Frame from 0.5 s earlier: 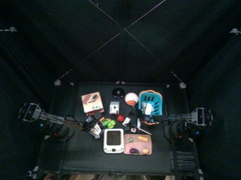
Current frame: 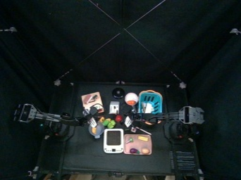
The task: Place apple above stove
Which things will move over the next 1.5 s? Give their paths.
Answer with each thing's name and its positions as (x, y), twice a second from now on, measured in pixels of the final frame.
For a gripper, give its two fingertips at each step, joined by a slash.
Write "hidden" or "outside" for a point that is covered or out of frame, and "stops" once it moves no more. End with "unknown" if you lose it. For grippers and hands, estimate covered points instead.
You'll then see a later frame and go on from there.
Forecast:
robot's left gripper: (96, 109)/(100, 115) (93, 106)/(97, 112) (91, 107)/(95, 113) (90, 107)/(94, 113)

